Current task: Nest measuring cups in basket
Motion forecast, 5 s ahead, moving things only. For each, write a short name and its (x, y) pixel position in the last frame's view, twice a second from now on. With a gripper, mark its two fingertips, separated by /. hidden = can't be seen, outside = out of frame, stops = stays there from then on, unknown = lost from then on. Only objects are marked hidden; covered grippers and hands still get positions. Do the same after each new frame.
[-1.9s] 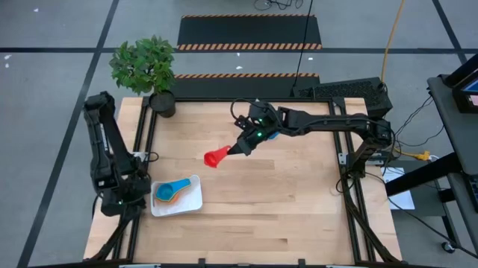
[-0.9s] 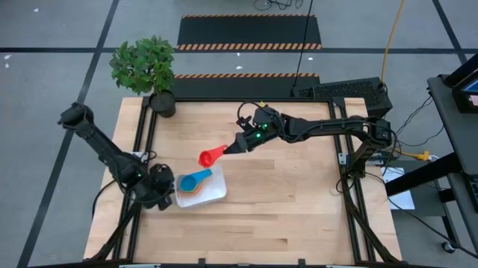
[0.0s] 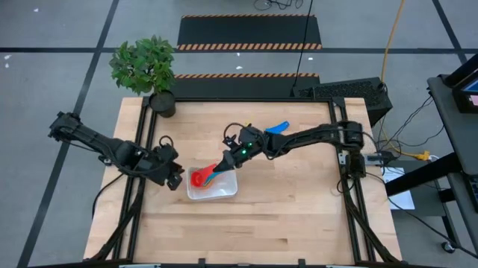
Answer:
robot's left gripper: (181, 167)/(184, 171) (183, 170)/(185, 173) (182, 171)/(184, 174) (182, 171)/(185, 174) (183, 169)/(185, 173) (185, 165)/(187, 168) (209, 171)/(211, 174) (228, 159)/(231, 162) (220, 151)/(223, 153) (220, 159)/(224, 161) (220, 160)/(224, 162)
robot's right gripper: (213, 171)/(213, 171) (211, 168)/(212, 168) (214, 168)/(215, 168) (215, 167)/(218, 168) (222, 164)/(226, 163) (241, 164)/(244, 161) (267, 147)/(270, 143) (278, 134)/(281, 129) (283, 113)/(286, 109) (283, 120)/(289, 117) (282, 125)/(287, 123)

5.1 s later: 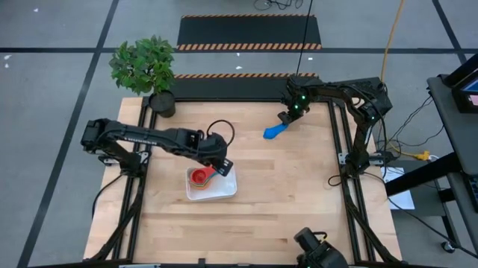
blue measuring cup: (275, 131) (273, 132) (270, 134) (264, 134) (243, 127) (227, 106) (224, 98) (225, 99) (223, 101) (223, 105) (220, 105)
robot's left gripper: (220, 160)/(223, 162) (214, 159)/(217, 162) (213, 150)/(216, 153) (218, 146)/(219, 149) (217, 132)/(218, 135) (188, 115)/(188, 119) (191, 106)/(192, 111) (201, 99)/(202, 105) (203, 97)/(204, 102) (206, 108)/(206, 113) (203, 111)/(203, 111)
robot's right gripper: (281, 126)/(286, 123) (283, 136)/(283, 136) (286, 130)/(286, 130) (280, 137)/(280, 137) (262, 132)/(262, 132) (247, 112)/(248, 112) (247, 99)/(247, 99) (246, 101)/(246, 101) (245, 102)/(245, 102) (244, 104)/(244, 104) (244, 108)/(244, 107)

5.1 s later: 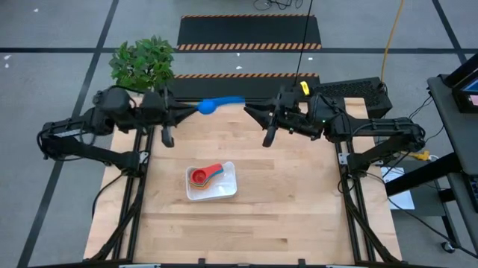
blue measuring cup: (218, 103) (205, 117) (212, 131) (226, 138) (227, 137) (226, 138) (224, 142) (223, 145) (206, 156) (204, 164) (204, 168)
robot's left gripper: (199, 109)/(199, 109) (181, 114)/(181, 114) (193, 137)/(193, 137) (208, 141)/(208, 141) (208, 141)/(208, 142) (208, 142)/(208, 142) (199, 125)/(204, 140) (169, 125)/(177, 136) (160, 126)/(164, 134) stops
robot's right gripper: (243, 110)/(244, 107) (241, 118)/(243, 121) (253, 130)/(244, 142) (247, 136)/(242, 148) (246, 131)/(243, 137) (246, 136)/(246, 136) (247, 128)/(247, 128) (240, 134)/(240, 134) (212, 153)/(212, 153) (210, 159)/(210, 159) (212, 166)/(212, 166)

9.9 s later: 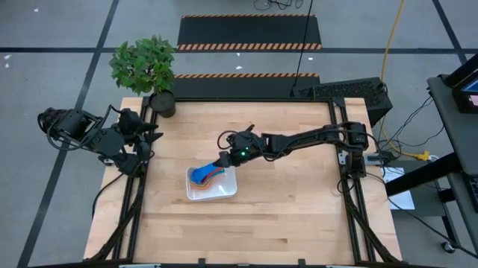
white plastic basket: (211, 182) (211, 182) (211, 182) (211, 182) (211, 182) (210, 182) (208, 183) (202, 192) (187, 216) (174, 231) (171, 232)
red measuring cup: (205, 174) (206, 174) (206, 174) (206, 174) (206, 174) (205, 175) (204, 175) (199, 186) (185, 211) (173, 225) (172, 227)
blue measuring cup: (204, 173) (207, 173) (207, 173) (207, 173) (207, 173) (206, 173) (206, 173) (200, 183) (187, 205) (174, 219) (172, 222)
teal measuring cup: (205, 176) (205, 176) (205, 176) (205, 176) (205, 176) (204, 176) (203, 177) (198, 187) (184, 211) (173, 225) (172, 227)
orange measuring cup: (204, 179) (204, 179) (204, 179) (204, 179) (204, 179) (203, 179) (202, 180) (197, 189) (183, 211) (172, 226) (170, 228)
robot's left gripper: (160, 127)/(164, 134) (162, 128)/(167, 136) (171, 132)/(177, 139) (183, 150)/(190, 154) (178, 181)/(187, 181) (182, 184)/(190, 185) (179, 187)/(187, 189) (179, 194)/(180, 195) (160, 215)/(161, 216) (143, 230)/(144, 231) (135, 235)/(144, 238)
robot's right gripper: (212, 165)/(217, 165) (216, 161)/(222, 160) (225, 149)/(229, 146) (252, 141)/(254, 135) (281, 137)/(285, 130) (295, 138)/(298, 132) (287, 127)/(291, 122) stops

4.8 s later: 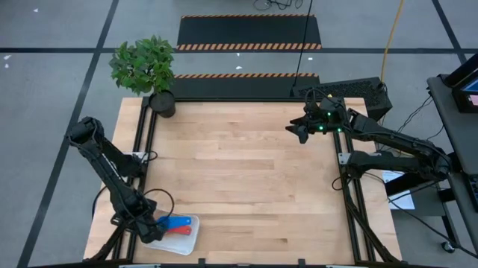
robot's left gripper: (138, 234)/(142, 235) (137, 234)/(147, 237) (170, 210)/(174, 213) (183, 206)/(187, 212) (178, 213)/(182, 218) (178, 217)/(182, 223) (201, 177)/(205, 182) (205, 147)/(209, 152) (199, 142)/(199, 143) (191, 146)/(191, 147) (189, 147)/(189, 148)
robot's right gripper: (285, 127)/(289, 122) (285, 127)/(288, 121) (285, 128)/(288, 121) (285, 128)/(288, 121) (285, 128)/(288, 121) (285, 127)/(288, 121) (282, 118)/(285, 111) (287, 119)/(287, 118) (286, 121)/(286, 121) (290, 120)/(290, 120) (290, 124)/(290, 124)

